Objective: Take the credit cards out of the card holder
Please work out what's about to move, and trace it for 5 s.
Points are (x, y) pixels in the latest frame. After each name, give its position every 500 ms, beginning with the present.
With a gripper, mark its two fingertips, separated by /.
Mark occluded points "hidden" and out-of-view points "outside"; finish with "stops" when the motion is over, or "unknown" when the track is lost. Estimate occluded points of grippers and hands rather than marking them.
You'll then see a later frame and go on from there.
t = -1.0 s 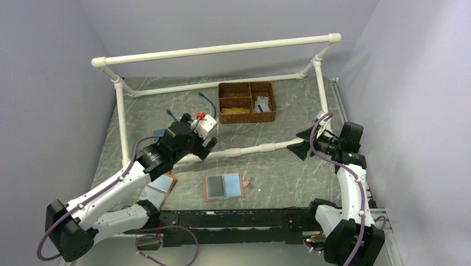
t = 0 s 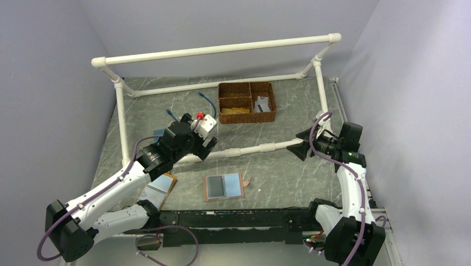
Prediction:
robot's right gripper: (287, 146)/(296, 135) (287, 147)/(296, 135) (287, 147)/(296, 135) (288, 146)/(296, 135) (288, 146)/(296, 135) (281, 152)/(287, 139) (268, 173)/(267, 154) (268, 182)/(263, 163) (261, 188)/(252, 171) (252, 183)/(246, 175) (250, 180)/(249, 180)

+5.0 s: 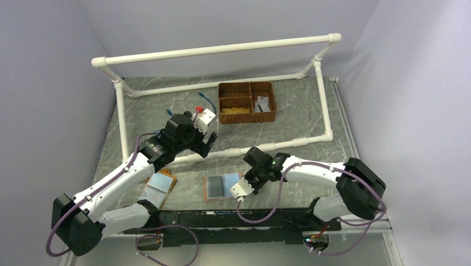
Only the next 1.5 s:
brown card holder with blue sleeves: (224, 187) (254, 177) (278, 174) (292, 171)
robot's right gripper: (250, 180)/(250, 180) (280, 173)/(279, 173) (306, 169)/(306, 168) (318, 165)/(320, 149)

